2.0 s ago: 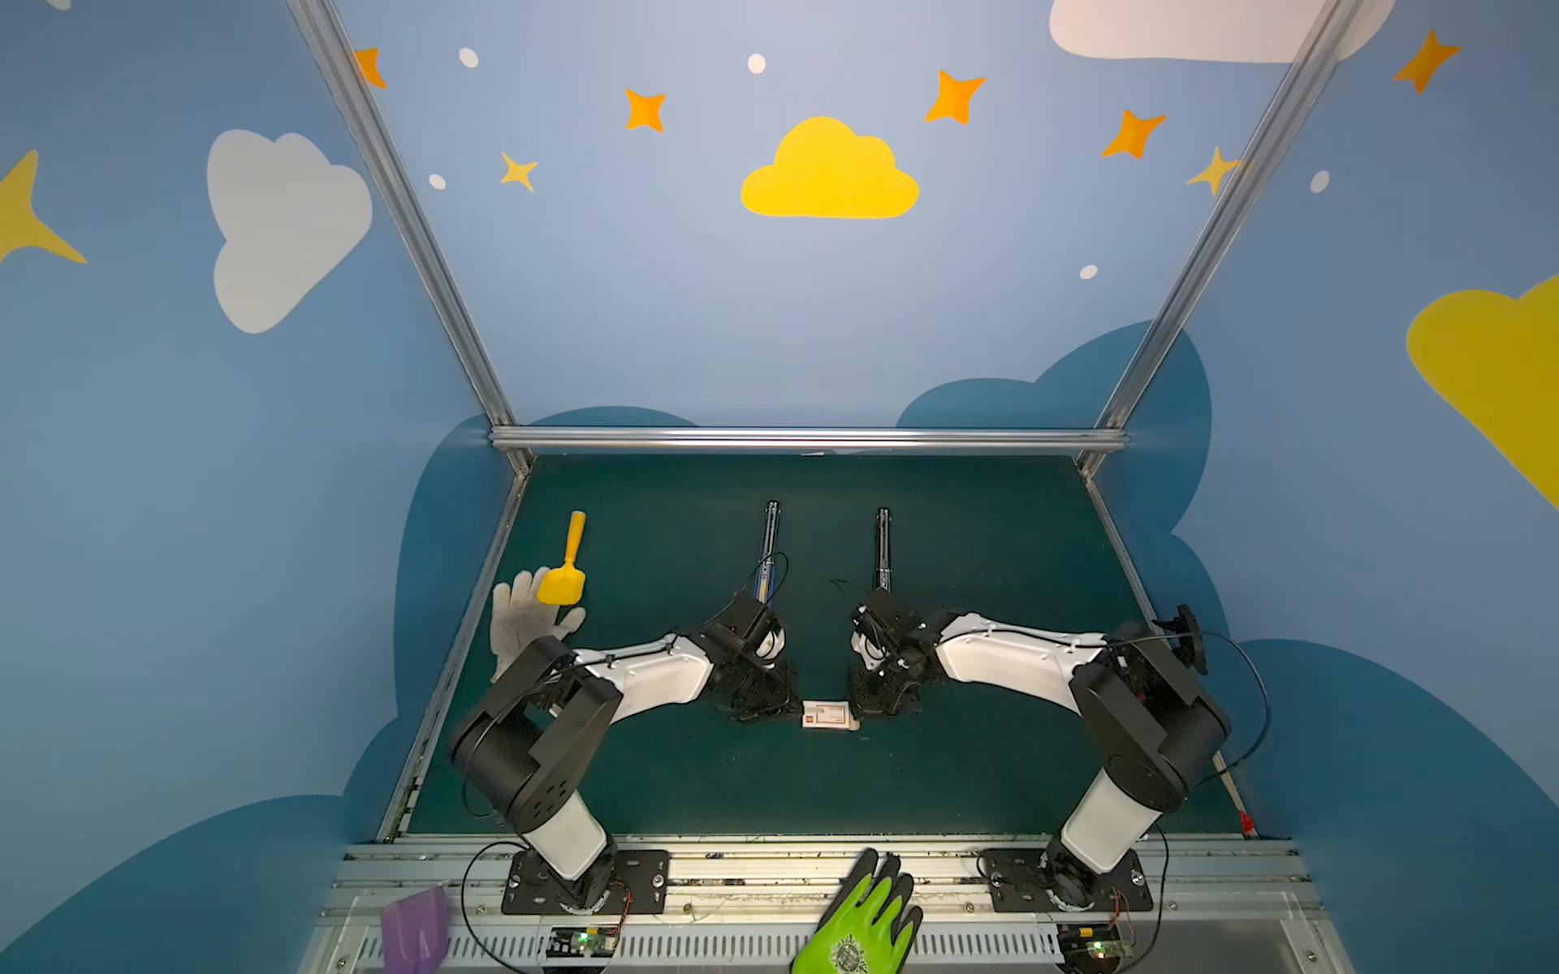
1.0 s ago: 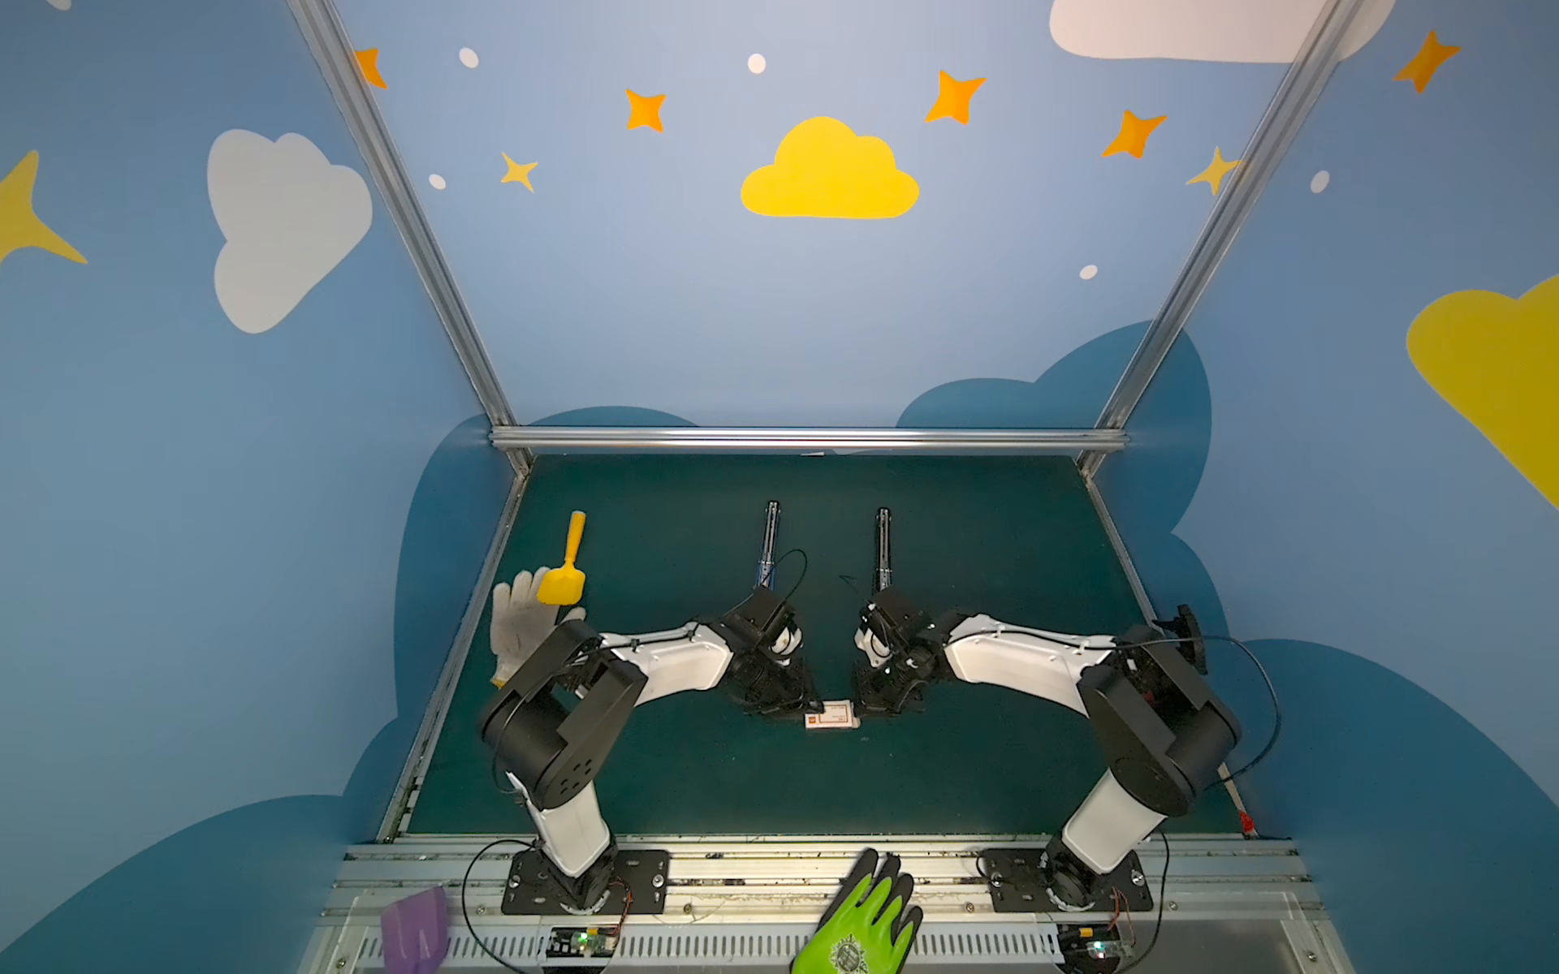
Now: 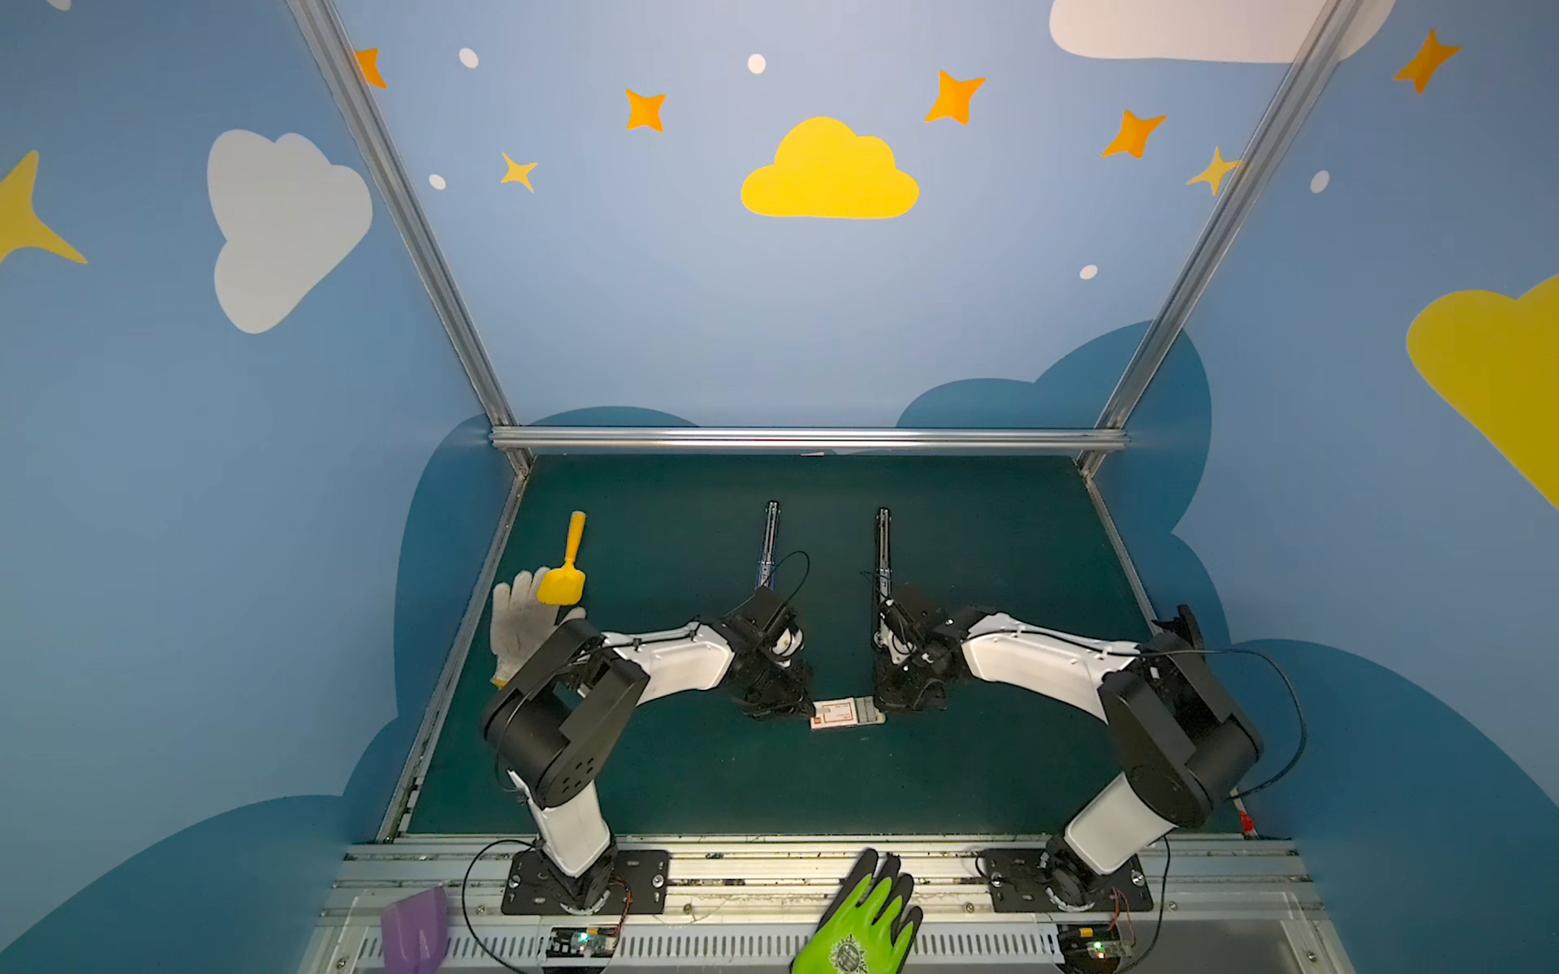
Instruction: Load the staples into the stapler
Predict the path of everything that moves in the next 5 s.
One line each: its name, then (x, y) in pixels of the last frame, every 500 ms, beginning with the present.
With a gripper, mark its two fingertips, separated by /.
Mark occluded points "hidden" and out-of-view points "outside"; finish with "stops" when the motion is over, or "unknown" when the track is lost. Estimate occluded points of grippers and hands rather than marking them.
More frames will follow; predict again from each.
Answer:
left gripper: (811, 718)/(816, 704) (811, 716)/(820, 704) (808, 703)/(815, 691) (782, 689)/(789, 677) stops
right gripper: (882, 711)/(877, 701) (900, 707)/(895, 697) (917, 699)/(910, 689) (904, 701)/(896, 692) stops

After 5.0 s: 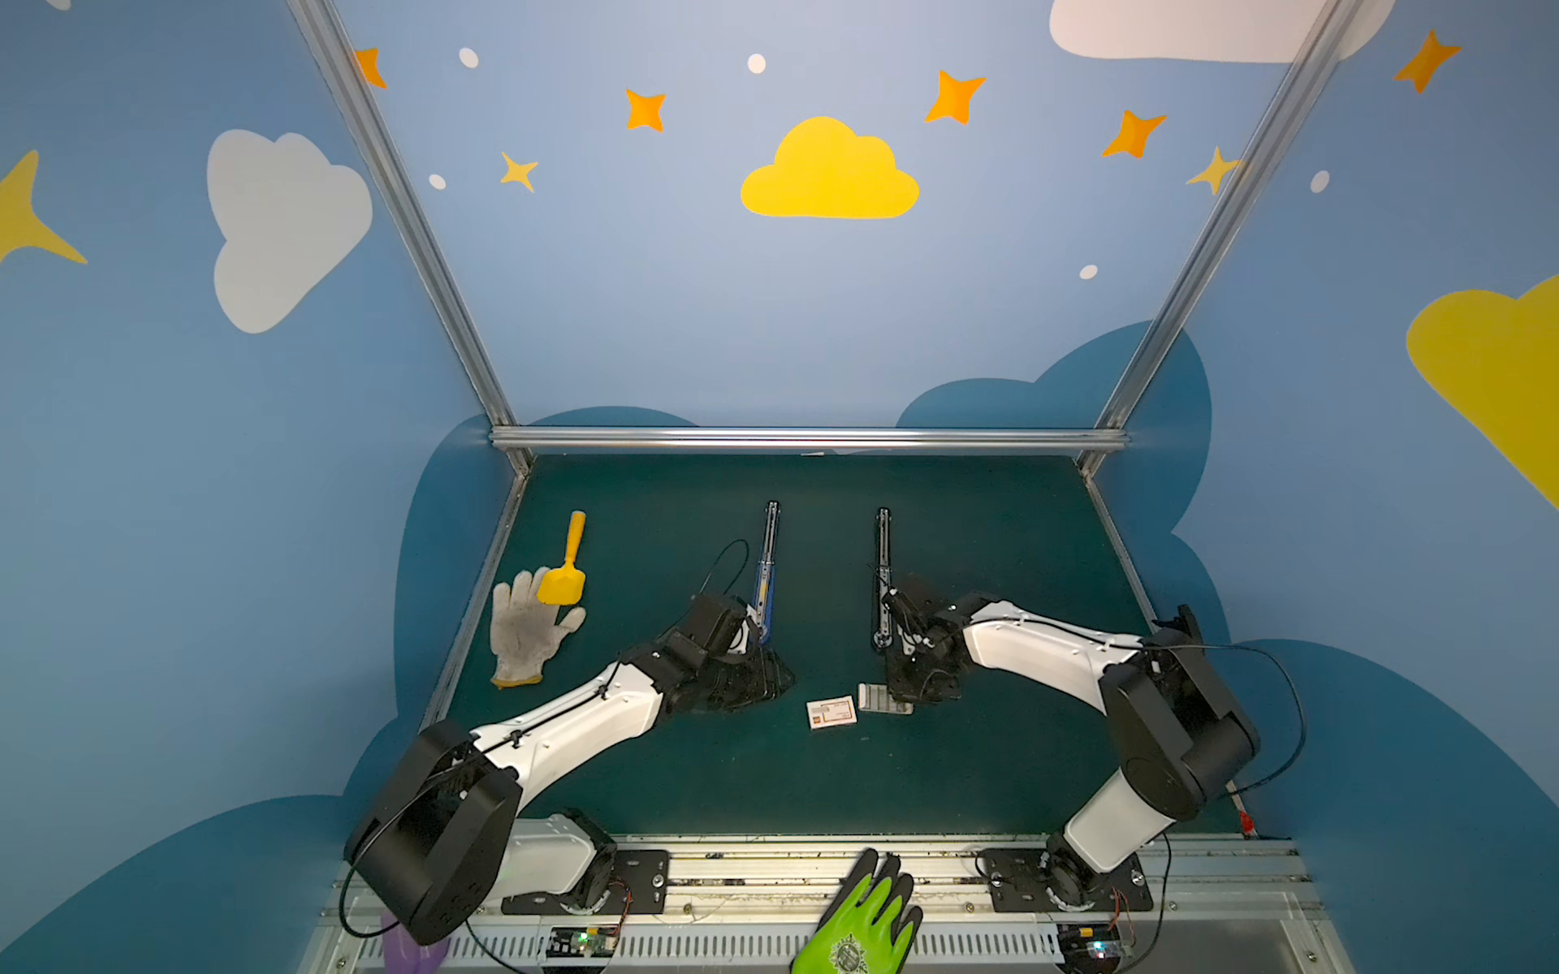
silver staple strip: (899, 699) (899, 699) (902, 699) (904, 699) (904, 699) (904, 699) (904, 687) (879, 660) (853, 633) (828, 606) (828, 609)
left gripper: (784, 689)/(794, 674) (784, 689)/(794, 674) (784, 689)/(794, 674) (785, 689)/(795, 674) (787, 689)/(796, 674) (787, 689)/(796, 674) (787, 689)/(796, 674) (798, 660)/(805, 646) (810, 631)/(814, 618) (821, 601)/(823, 589) (822, 603)/(825, 591)
right gripper: (901, 704)/(892, 692) (904, 699)/(894, 689) (905, 702)/(896, 692) (906, 704)/(897, 694) (906, 704)/(899, 694) (904, 704)/(899, 694) (906, 689)/(901, 682) (882, 664)/(879, 655) (857, 639)/(856, 628) (833, 614)/(833, 601) (833, 615)/(833, 603)

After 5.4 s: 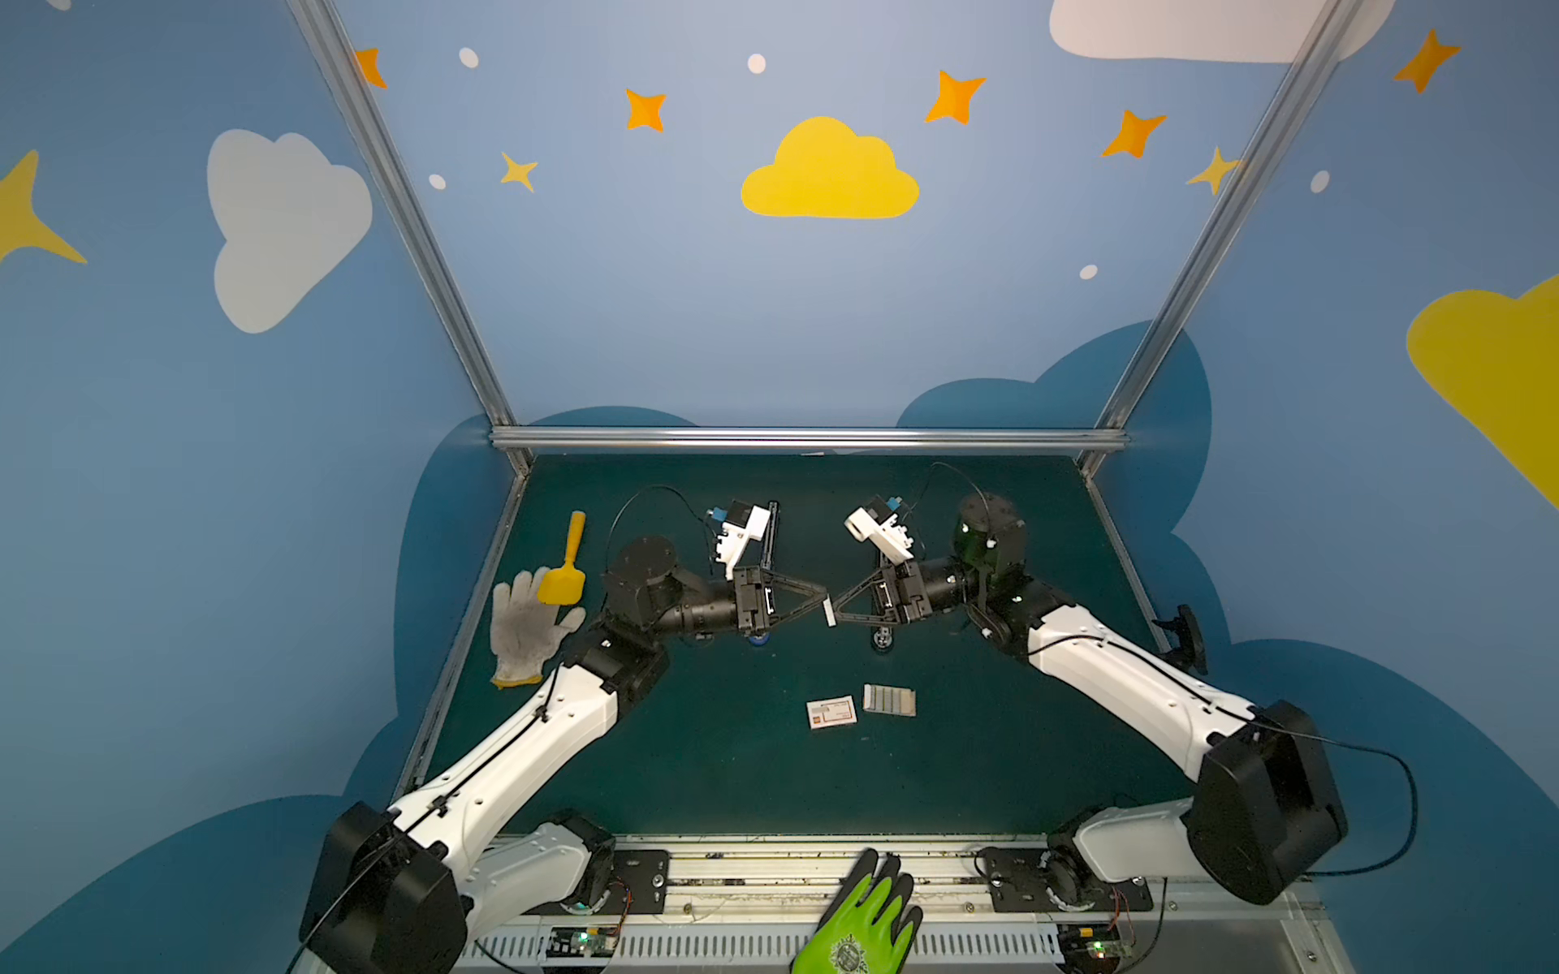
silver staple strip: (828, 611) (828, 614) (816, 609) (777, 594) (773, 565) (769, 550) (766, 554) (765, 557) stops
left gripper: (823, 604)/(826, 592) (826, 601)/(826, 594) (811, 599)/(814, 592) (775, 587)/(777, 580) (769, 561)/(776, 557) (764, 547)/(774, 544) (763, 549)/(773, 547) (762, 552)/(772, 550) (761, 557)/(771, 554) stops
right gripper: (833, 616)/(833, 604) (835, 618)/(833, 604) (843, 614)/(840, 604) (862, 628)/(860, 618) (849, 625)/(845, 614) (837, 621)/(832, 608) (827, 614)/(822, 602) stops

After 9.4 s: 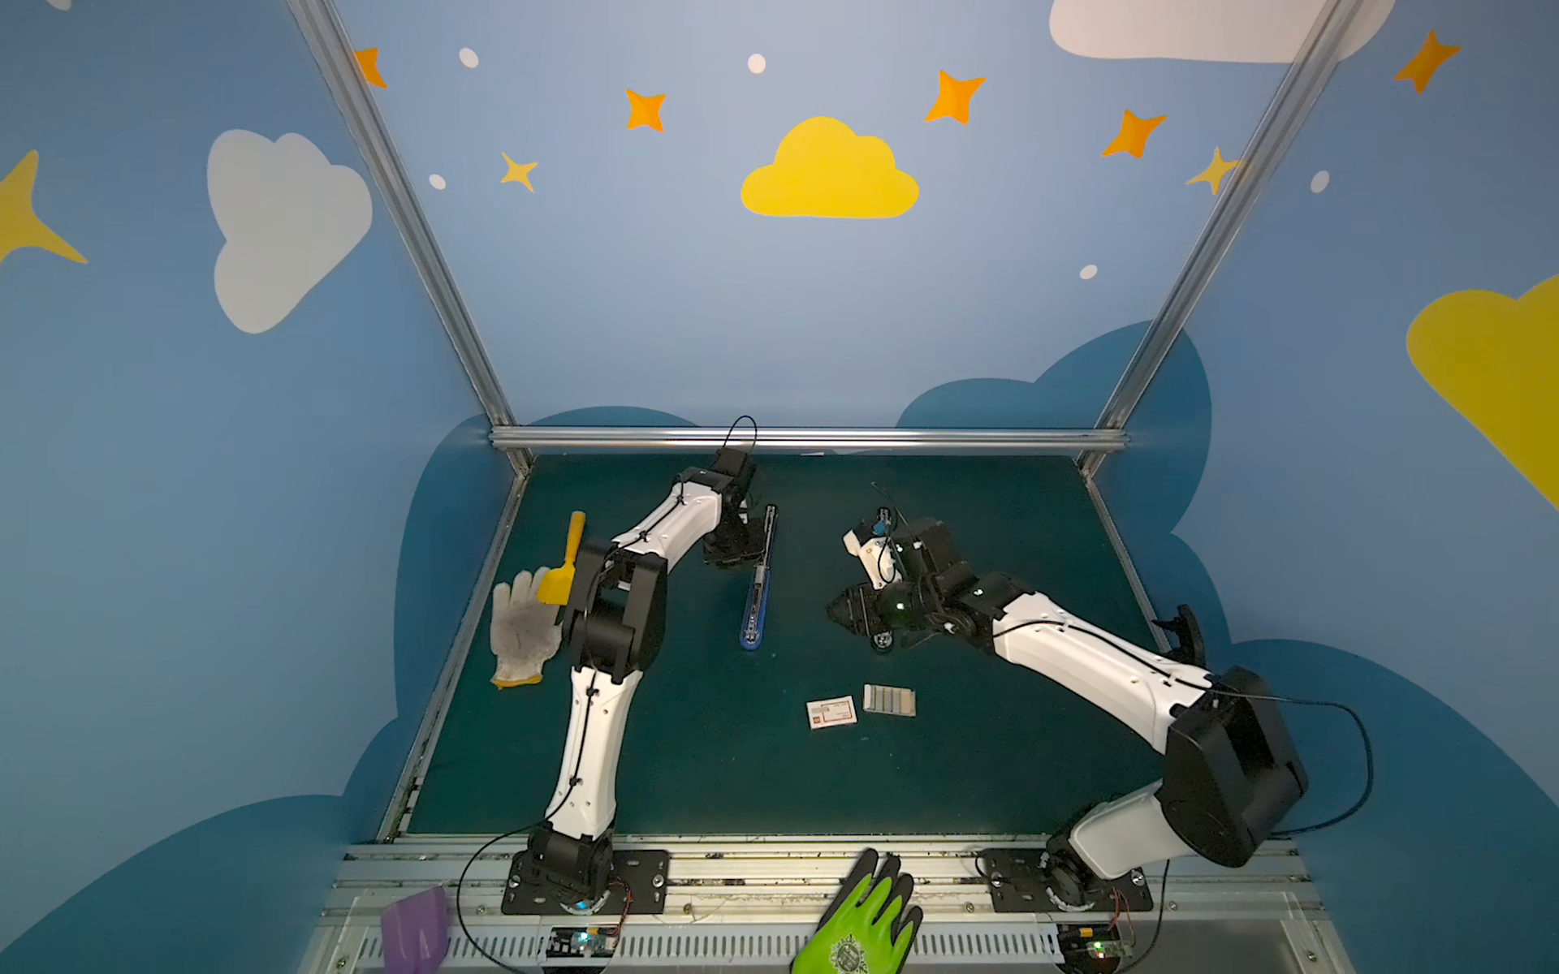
left gripper: (733, 565)/(748, 562) (733, 570)/(748, 568) (734, 573)/(749, 570) (738, 562)/(753, 560) (738, 575)/(753, 572) (736, 583)/(753, 581) (736, 594)/(753, 592) (734, 617)/(754, 616) (734, 641)/(756, 639) (737, 630)/(759, 629) (715, 633)/(738, 633)

